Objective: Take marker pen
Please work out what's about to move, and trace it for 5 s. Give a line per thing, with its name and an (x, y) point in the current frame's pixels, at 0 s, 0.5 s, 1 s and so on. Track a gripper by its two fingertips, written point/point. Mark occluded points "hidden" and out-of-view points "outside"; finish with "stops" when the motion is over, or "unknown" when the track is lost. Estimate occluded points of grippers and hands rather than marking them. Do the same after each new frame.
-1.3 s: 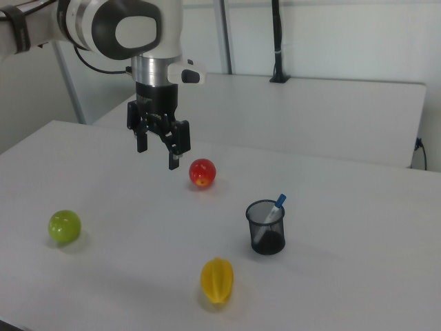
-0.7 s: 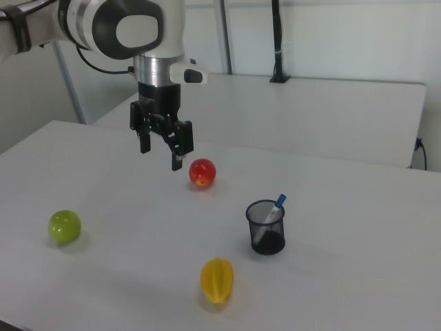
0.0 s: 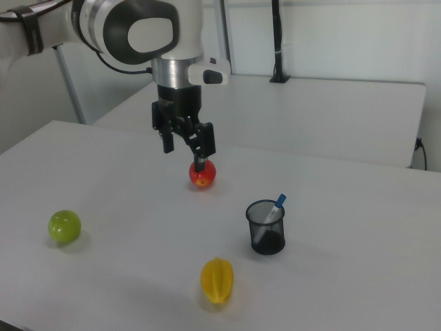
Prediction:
gripper: (199, 170)/(171, 153) (234, 168)/(205, 150) (271, 174)/(243, 155) (293, 183)/(266, 163) (285, 190)/(260, 174) (287, 191)/(265, 177) (290, 195)/(269, 182) (290, 202)/(271, 191) (289, 202)/(272, 192) (288, 202)/(273, 194) (286, 203)/(274, 196)

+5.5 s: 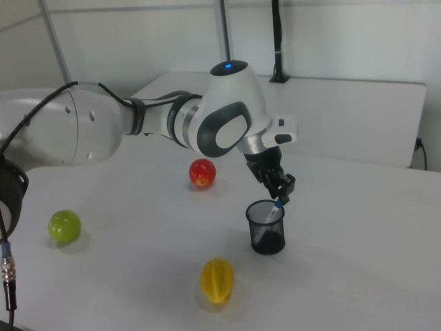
white marker with blue cap: (270, 219) (271, 221) (273, 210) (276, 196) (272, 185) (224, 189) (176, 193) (150, 210) (133, 233) (142, 245) (161, 254)
gripper: (285, 203)/(276, 197) (283, 200)/(279, 198) (286, 195)/(282, 192) (295, 176)/(290, 173) (289, 161)/(284, 158) (251, 169)/(247, 165) (200, 172)/(196, 169) (156, 187)/(151, 185) (147, 214)/(142, 213) (149, 220)/(144, 218) (158, 222)/(142, 217)

